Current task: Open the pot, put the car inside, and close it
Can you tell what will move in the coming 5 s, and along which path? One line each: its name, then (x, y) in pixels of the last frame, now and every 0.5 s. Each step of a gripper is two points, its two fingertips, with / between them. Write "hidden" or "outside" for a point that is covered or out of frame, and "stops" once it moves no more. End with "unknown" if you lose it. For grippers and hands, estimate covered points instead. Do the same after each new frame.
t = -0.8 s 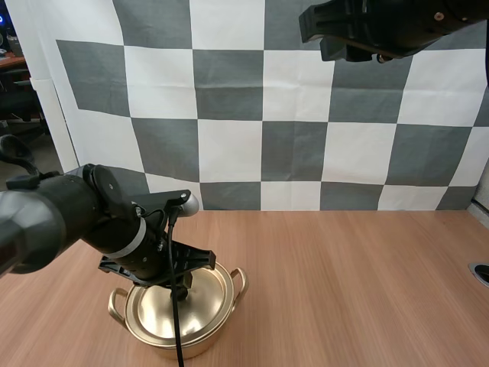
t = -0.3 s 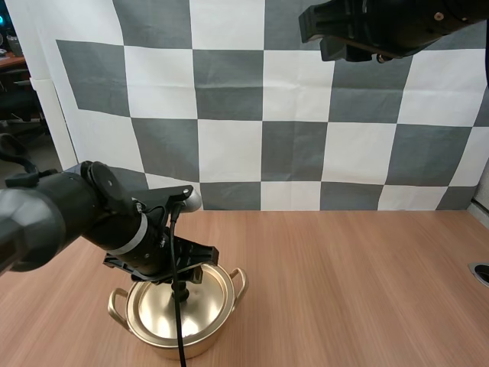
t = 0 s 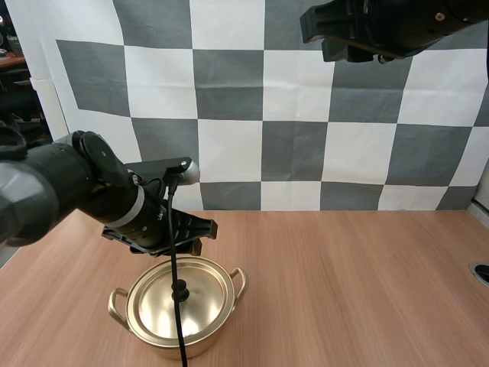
robot's left gripper: (171, 251)/(200, 251) (169, 209)/(198, 209) (151, 142)/(186, 146) (131, 114)/(176, 126) (129, 106)/(175, 117) (109, 135)/(156, 142) (103, 150)/(110, 151) (126, 183)/(127, 183) (142, 223)/(142, 223) (135, 207)/(135, 207) (130, 229)/(130, 229)
robot's right gripper: (326, 47)/(353, 44) (336, 76)/(362, 73) (337, 126)/(361, 124) (370, 107)/(400, 103) (368, 100)/(400, 96) (355, 176)/(384, 172) (344, 249)/(369, 246) (343, 238)/(368, 235) (353, 154)/(380, 153) (400, 60)/(433, 61) (438, 5)/(478, 7)

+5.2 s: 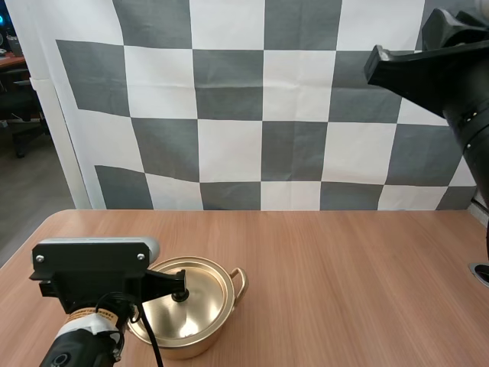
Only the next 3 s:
robot's left gripper: (134, 244)/(134, 244) (139, 258)/(139, 258) stops
robot's right gripper: (436, 16)/(462, 19) (397, 114)/(397, 114) (375, 190)/(375, 190) (402, 178)/(402, 178) (378, 213)/(378, 213) (354, 259)/(354, 259) (354, 259)/(354, 259)

